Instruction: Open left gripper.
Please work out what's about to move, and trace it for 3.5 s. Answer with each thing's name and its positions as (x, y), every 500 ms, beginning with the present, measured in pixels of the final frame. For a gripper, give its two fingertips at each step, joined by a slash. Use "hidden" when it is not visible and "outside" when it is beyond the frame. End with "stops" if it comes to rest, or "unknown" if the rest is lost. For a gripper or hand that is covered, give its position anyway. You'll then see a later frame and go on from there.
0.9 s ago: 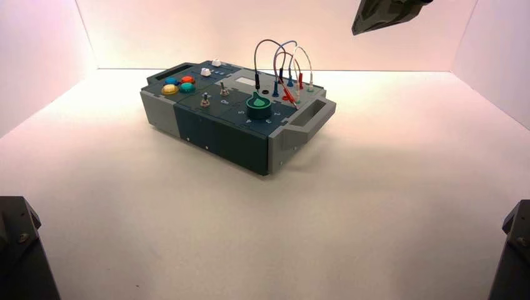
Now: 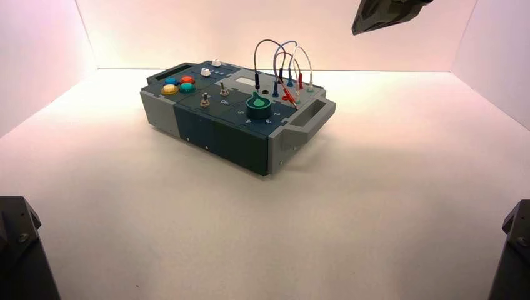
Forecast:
right gripper: (354, 35)/(352, 30) (355, 28)/(353, 23) (356, 21)/(354, 16) stops

